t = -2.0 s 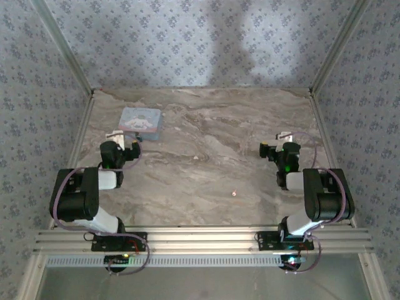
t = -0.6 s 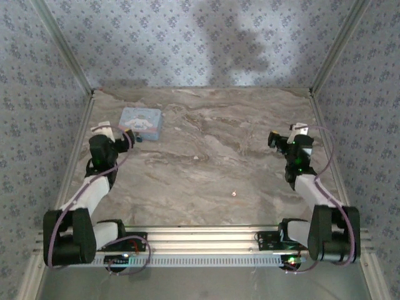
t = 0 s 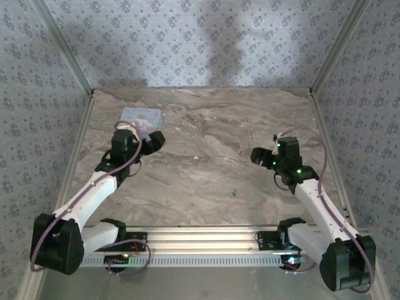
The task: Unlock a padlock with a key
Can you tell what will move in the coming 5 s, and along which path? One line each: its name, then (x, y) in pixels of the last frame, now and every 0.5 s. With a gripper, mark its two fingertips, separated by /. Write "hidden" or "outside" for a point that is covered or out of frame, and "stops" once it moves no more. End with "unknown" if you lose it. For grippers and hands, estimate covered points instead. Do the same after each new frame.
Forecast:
robot's left gripper: (143, 141)/(160, 133) (170, 146)/(187, 140) (170, 144)/(187, 139) (170, 144)/(187, 139) (170, 144)/(187, 139) (170, 144)/(187, 139) (170, 144)/(187, 139) (170, 144)/(187, 139) (170, 144)/(187, 139) (170, 141)/(186, 135) (189, 139)/(201, 131)
robot's right gripper: (256, 152)/(273, 157) (231, 187)/(243, 185) (228, 188)/(239, 185) (231, 190)/(241, 188) (232, 193)/(241, 191) (234, 194)/(240, 193) (236, 194)/(240, 193) (237, 196)/(240, 196) (238, 195)/(239, 195) (241, 194)/(242, 194) (236, 175)/(236, 174)

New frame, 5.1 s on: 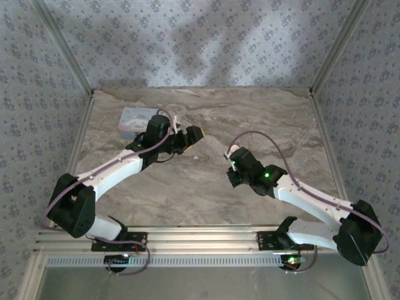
robot's left gripper: (193, 141)/(204, 133) (208, 146)/(215, 139) (219, 151)/(224, 146) (222, 151)/(224, 149) (222, 149)/(222, 149) (214, 141)/(214, 141) (217, 144)/(217, 144) (217, 146)/(217, 146) (217, 146)/(217, 146) (217, 147)/(217, 147) (212, 143)/(218, 146)
robot's right gripper: (233, 167)/(234, 167) (228, 156)/(228, 155) (227, 154)/(228, 153) (226, 154)/(227, 154) (226, 158)/(229, 155) (236, 145)/(244, 142) (225, 150)/(228, 145) (219, 150)/(221, 146) (218, 151)/(220, 149) (218, 152)/(219, 151) (219, 152)/(219, 152)

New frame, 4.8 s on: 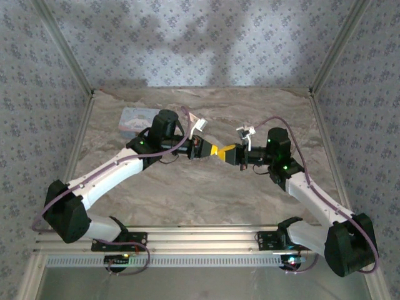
light blue tin box: (141, 123) (141, 123) (141, 123) (141, 123) (146, 125) (165, 135) (189, 144) (201, 146) (203, 144) (204, 143) (206, 141)
small blue padlock: hidden hidden hidden (139, 138) (142, 140) (157, 149) (183, 159) (196, 161) (198, 160) (199, 159) (199, 156)
small metal key: (217, 151) (224, 152) (231, 155) (237, 158) (243, 160) (250, 160) (254, 159) (249, 159) (239, 156) (228, 154) hidden
robot's left gripper: (216, 147)/(216, 147) (180, 125)/(194, 126) (149, 117)/(167, 114) (152, 116)/(170, 115) (155, 120)/(172, 121) (174, 133)/(191, 136) (209, 141)/(225, 146) (212, 144)/(228, 150) (184, 157)/(201, 160) (185, 150)/(200, 149) (185, 149)/(200, 149)
robot's right gripper: (218, 152)/(218, 152) (227, 153)/(227, 153) (236, 158)/(236, 158) (239, 159)/(239, 159) (246, 159)/(246, 159) (253, 159)/(254, 159) (257, 159)/(257, 159) (255, 161)/(255, 161) (236, 159)/(236, 159) (231, 155)/(231, 155) (227, 151)/(227, 151)

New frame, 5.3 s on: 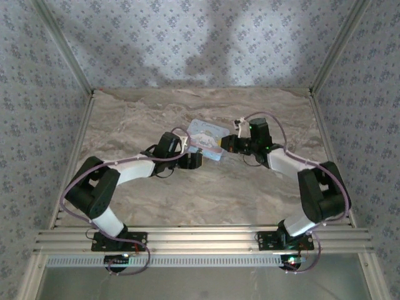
robot's left gripper: (187, 157)/(201, 158) (192, 156)/(205, 157) (195, 152)/(208, 154) (199, 153)/(209, 155) (201, 153)/(209, 154) (202, 154)/(207, 154) (204, 155)/(208, 155) (207, 160)/(210, 159) stops
robot's right gripper: (219, 141)/(219, 141) (213, 138)/(214, 138) (214, 139)/(214, 139) (213, 139)/(214, 139) (213, 139)/(214, 139) (213, 139)/(214, 139) (215, 138)/(216, 138) (220, 160)/(220, 160) (224, 176)/(224, 175) (219, 173)/(219, 173) (219, 171)/(219, 170)

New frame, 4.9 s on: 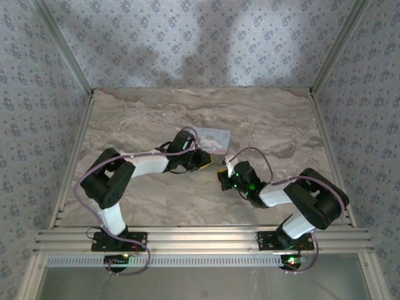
robot's right gripper: (219, 171)/(219, 171) (217, 170)/(217, 170) (217, 169)/(217, 168) (216, 167)/(217, 167) (216, 167)/(216, 167) (216, 166)/(216, 166) (216, 164)/(216, 164) (216, 163)/(216, 162) stops

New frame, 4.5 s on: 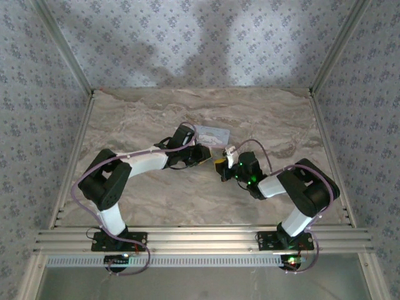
robot's left gripper: (208, 157)/(211, 155) (208, 157)/(211, 155) (209, 157)/(212, 155) (209, 157)/(212, 155) (211, 162)/(214, 161) (205, 166)/(214, 161) (196, 171)/(203, 164) (201, 169)/(206, 162) (205, 167)/(208, 161) (207, 165)/(210, 160) (208, 162)/(209, 161)
robot's right gripper: (214, 161)/(215, 161) (214, 161)/(214, 161) (213, 159)/(214, 159) (213, 159)/(214, 159) (215, 166)/(215, 166) (215, 167)/(215, 167) (213, 169)/(214, 169) (211, 171)/(212, 171) (210, 171)/(210, 171) (210, 169)/(210, 169) (210, 167)/(211, 168)

